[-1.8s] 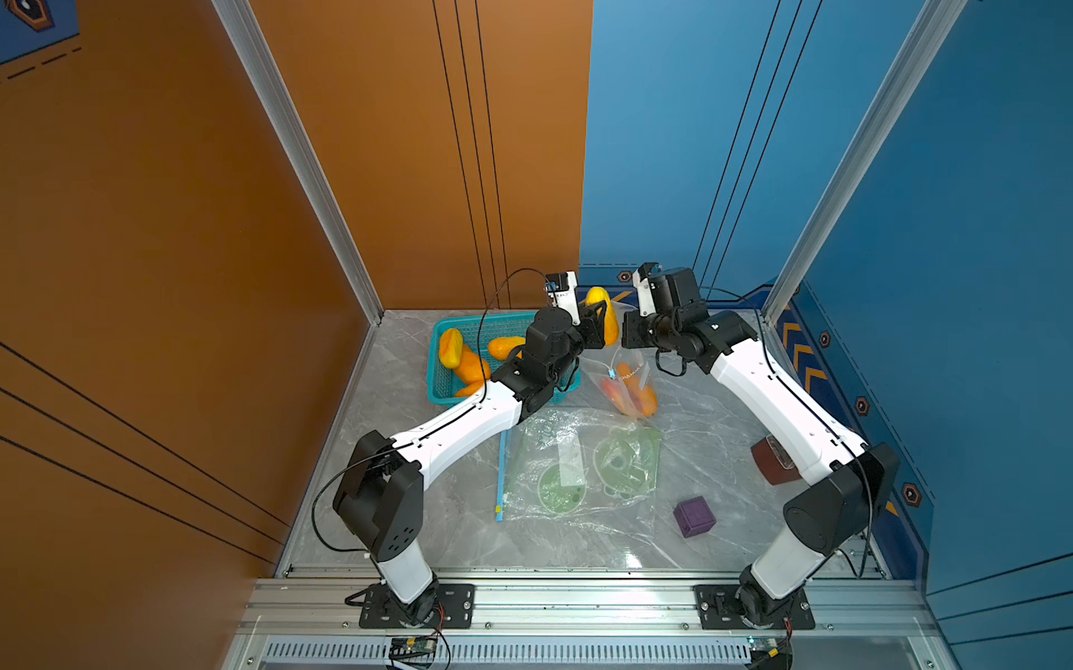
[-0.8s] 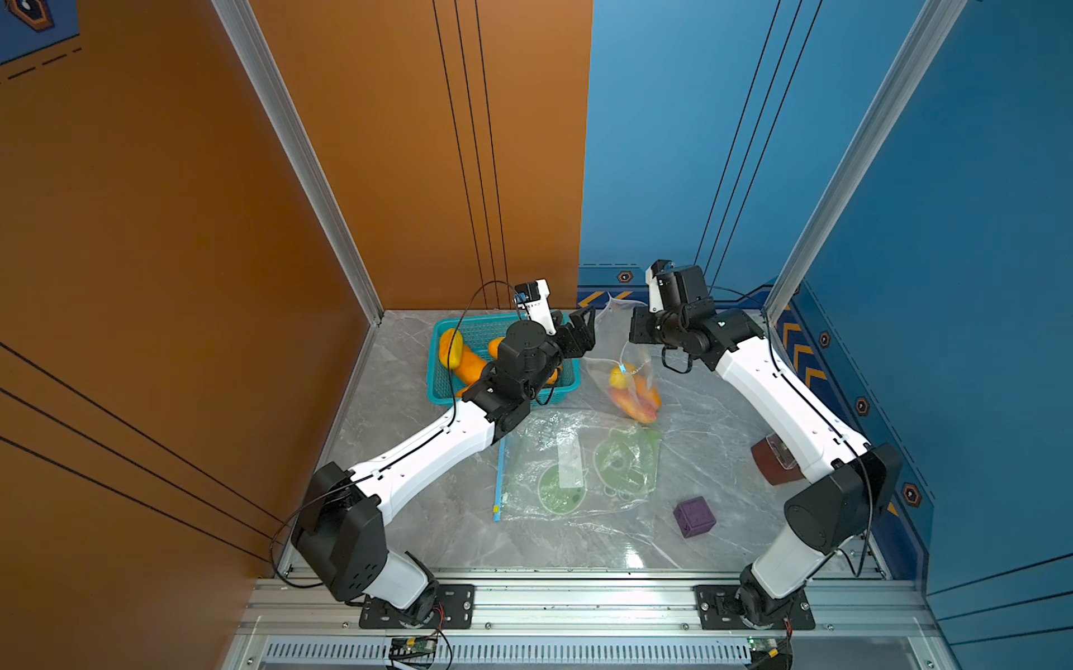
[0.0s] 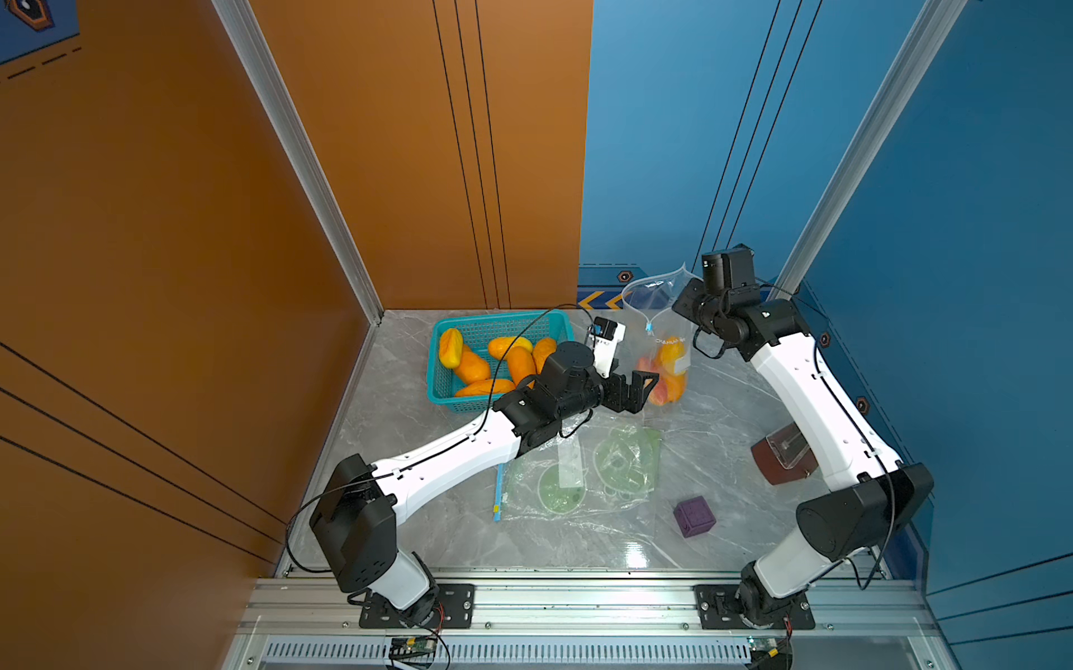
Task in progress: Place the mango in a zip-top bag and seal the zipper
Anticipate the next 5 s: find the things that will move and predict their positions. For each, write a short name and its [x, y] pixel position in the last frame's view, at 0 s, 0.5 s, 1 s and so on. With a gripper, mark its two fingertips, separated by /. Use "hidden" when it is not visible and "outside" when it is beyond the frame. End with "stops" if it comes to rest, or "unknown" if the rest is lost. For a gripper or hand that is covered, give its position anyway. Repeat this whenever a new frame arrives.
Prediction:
yellow mango: [671, 355] [671, 365] [671, 363] [671, 363] [664, 361] [685, 408] [653, 404] stops
clear zip-top bag with white label: [659, 337] [664, 346] [665, 347] [664, 345] [663, 339] [676, 352] [645, 365] [639, 368] stops
red-blushed mango: [654, 385] [659, 398] [655, 396] [651, 390] [637, 381] [639, 386] [614, 381] [612, 383] [612, 385] stops
large orange mango: [672, 384] [672, 396] [672, 395] [669, 394] [654, 391] [651, 410] [617, 400] [613, 400] [615, 403] stops
robot's left gripper: [619, 362]/[657, 376] [639, 349]/[668, 367] [646, 332]/[668, 344] [651, 333]/[652, 334] [644, 315]/[645, 315] [651, 300]/[652, 301] [651, 323]/[652, 324] [652, 333]/[652, 333] stops
robot's right gripper: [692, 299]/[692, 300] [698, 305]/[699, 306] [697, 309]/[698, 309] [697, 309]/[698, 309] [693, 301]/[701, 304] [722, 290]/[753, 291] [699, 320]/[722, 300] [655, 329]/[667, 310] [644, 333]/[651, 319] [642, 336]/[649, 322] [645, 332]/[647, 329]

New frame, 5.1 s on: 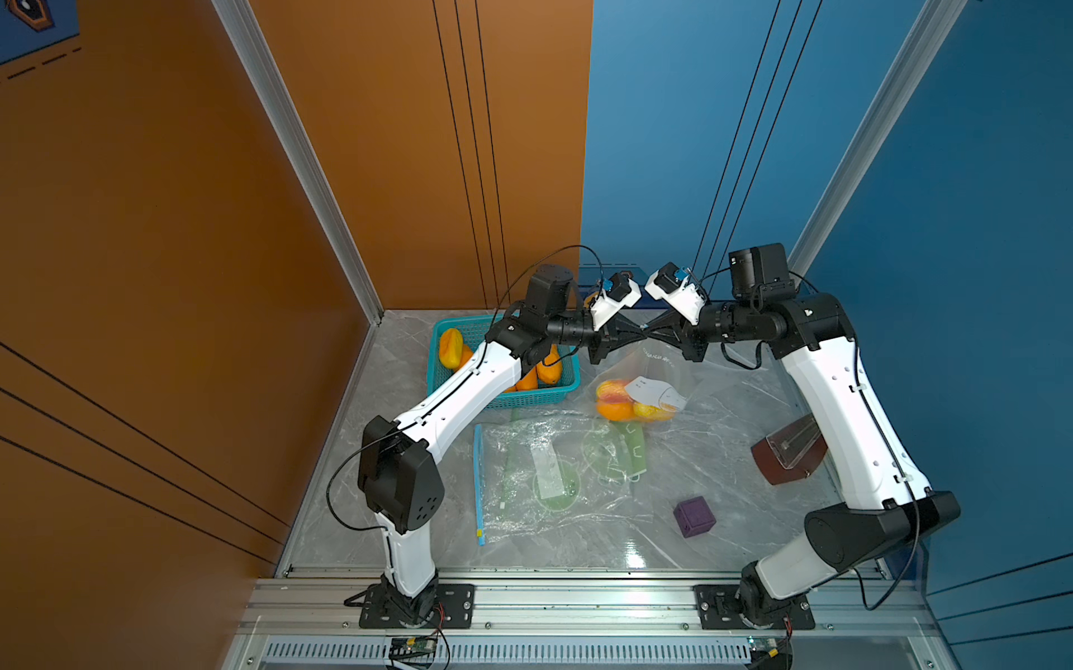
robot's left gripper: [646, 334]/[646, 334] [648, 330]/[648, 330] [651, 330]/[651, 330] [646, 312]/[649, 324] [648, 317]/[651, 333] [655, 326]/[657, 335] [656, 329]/[656, 330] [663, 329]/[663, 329] [661, 325]/[663, 331] [656, 314]/[658, 329] [669, 323]/[669, 336]
robot's right gripper: [645, 332]/[646, 329] [654, 331]/[656, 327] [658, 331]/[660, 328] [662, 334]/[663, 331] [661, 334]/[663, 331] [659, 335]/[661, 332] [660, 335]/[662, 331] [675, 336]/[677, 332] stops

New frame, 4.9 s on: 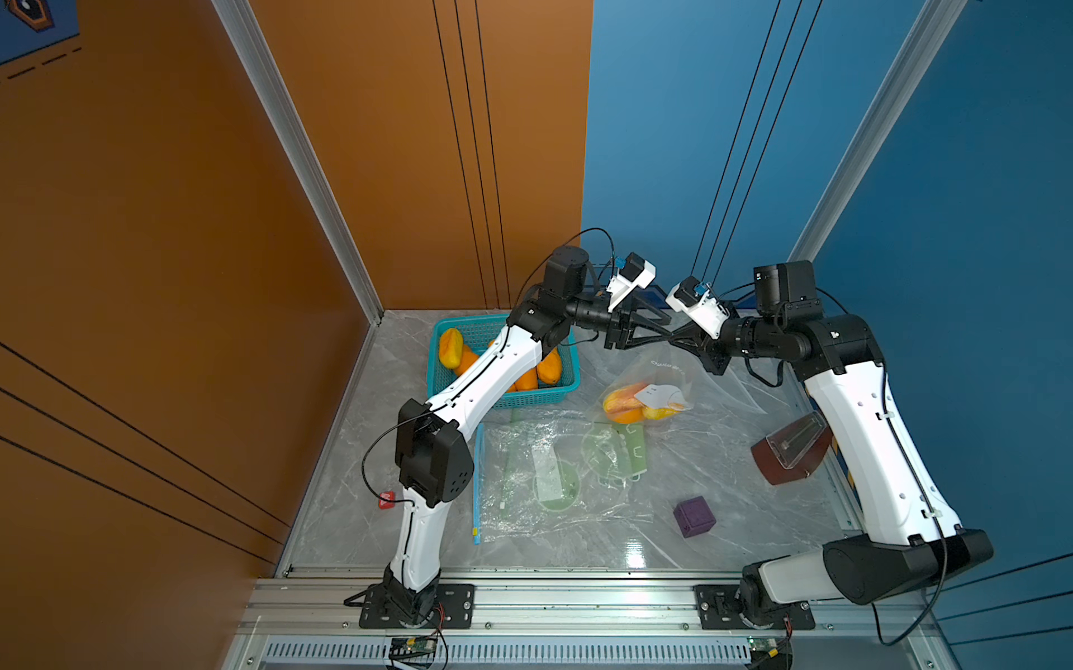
yellow mango: [661, 410] [661, 410] [661, 410] [662, 409] [676, 419] [672, 411] [671, 406] [687, 399] [735, 403] [743, 398] [741, 392]
clear zip-top bag with white label: [650, 375] [650, 375] [650, 375] [652, 373] [666, 369] [667, 363] [668, 358] [684, 354] [727, 365] [729, 362] [721, 355]
red-blushed mango: [624, 399] [624, 399] [624, 399] [624, 397] [635, 392] [631, 386] [630, 382] [644, 380] [687, 396] [694, 394] [692, 389]
large orange mango: [629, 412] [629, 412] [629, 412] [630, 412] [649, 411] [647, 408] [646, 406] [663, 402] [707, 412] [719, 413] [723, 412]
robot's left gripper: [669, 321]/[669, 335] [669, 327]/[669, 335] [668, 331]/[668, 332] [663, 316]/[663, 317] [646, 297]/[647, 297] [631, 284]/[632, 285] [627, 283]/[628, 284] [641, 280]/[642, 280] [692, 305]/[692, 305] [696, 306]/[697, 306] [668, 288]/[671, 288]
robot's right gripper: [670, 340]/[672, 337] [670, 340]/[671, 337] [670, 340]/[672, 337] [677, 336]/[679, 333] [703, 339]/[706, 336] [730, 351]/[733, 349] [743, 349]/[746, 347] [763, 333]/[767, 332] [818, 328]/[823, 328] [812, 322]/[816, 322] [788, 300]/[811, 301]

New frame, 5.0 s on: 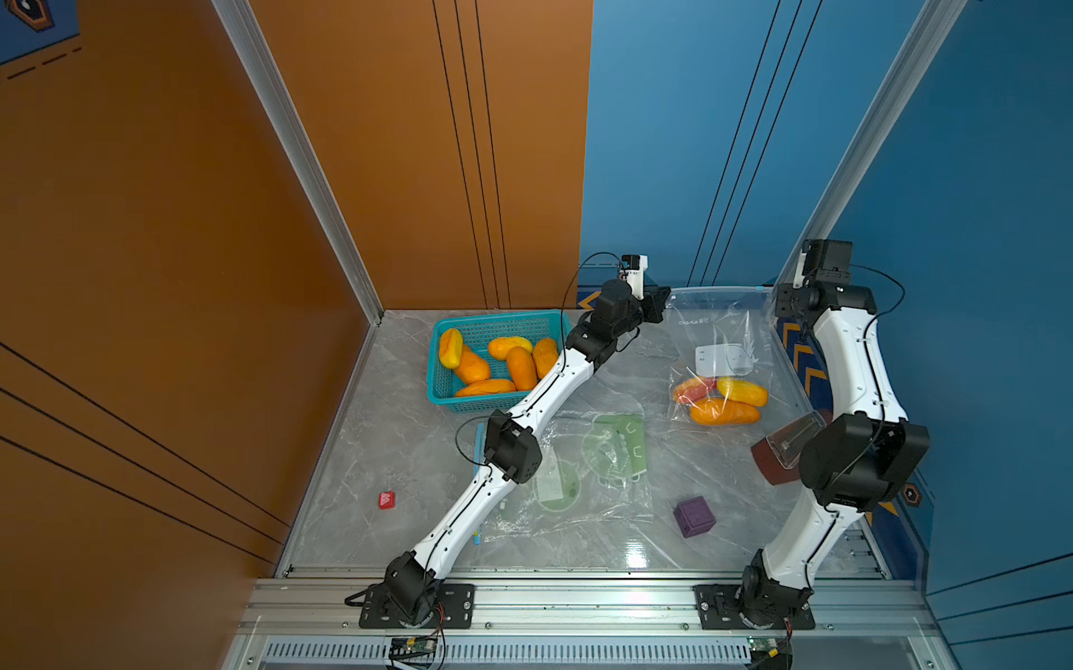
yellow mango: [741, 392] [721, 377] [718, 374] [718, 374] hidden [718, 374] stops
clear zip-top bag with white label: [721, 355] [701, 359] stops
large orange mango: [723, 412] [717, 394] stops
clear bag with blue zipper: [560, 476] [560, 476] [560, 476] [560, 476] [560, 476] [560, 476] [561, 475] [570, 467] [593, 449] stops
robot's left gripper: [669, 288]/[671, 288] [646, 292]/[678, 291] [636, 256]/[683, 261] [571, 281]/[619, 294] [493, 290]/[546, 304] [409, 383]/[463, 375] [430, 482]/[469, 458] [455, 480]/[489, 455] [493, 461]/[519, 440] [511, 457]/[532, 440] [525, 449]/[541, 438]
robot's right gripper: [788, 300]/[811, 301] [783, 297]/[814, 299] [750, 296]/[786, 299] [690, 334]/[726, 334] [653, 381]/[686, 378] [604, 422]/[640, 413] [600, 460]/[634, 453] [633, 429]/[634, 429] [653, 419]/[663, 418] stops

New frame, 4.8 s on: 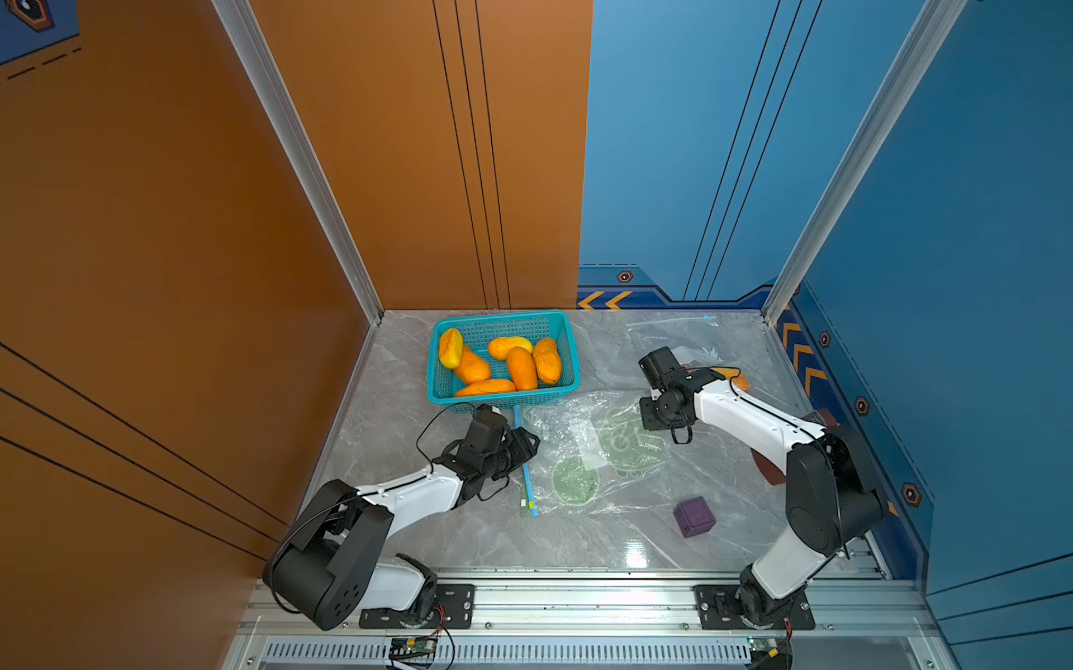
clear bag with blue zipper: [593, 449] [600, 448] [607, 447] [610, 448] [612, 449] [614, 449] [618, 450] stops
robot's left gripper: [520, 453]/[538, 440] [534, 443]/[543, 436] [559, 435]/[559, 435] [563, 424]/[564, 424] [566, 425]/[567, 424] [568, 422]/[569, 422] [570, 420]/[571, 420] [562, 420]/[580, 401] [545, 402]/[563, 383] [573, 416]/[590, 400] [582, 413]/[583, 412]
robot's right gripper: [651, 420]/[663, 419] [648, 423]/[660, 422] [629, 419]/[644, 417] [585, 447]/[613, 441] [563, 453]/[597, 443] [574, 445]/[603, 439] [577, 441]/[586, 439] [602, 434]/[603, 434] [624, 420]/[625, 420] [615, 422]/[616, 422] [604, 427]/[620, 424]

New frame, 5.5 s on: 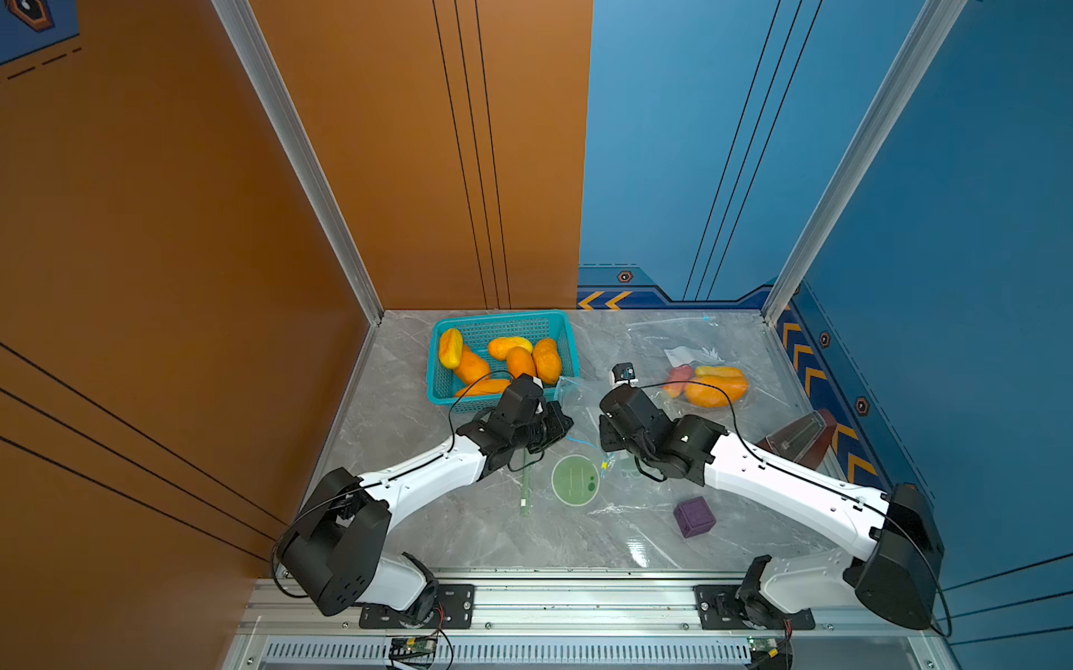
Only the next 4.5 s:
yellow mango: [451, 348] [451, 348] [451, 348] hidden [453, 355] [454, 356] [457, 358] [459, 358] [467, 350] [499, 359]
robot's left gripper: [571, 422]/[572, 421] [546, 423]/[569, 415] [494, 371]/[522, 358] [452, 343]/[477, 336] [445, 350]/[471, 346] [444, 348]/[470, 346] [447, 348]/[472, 346] [451, 349]/[466, 347] [455, 339]/[470, 337] [492, 339]/[510, 338]

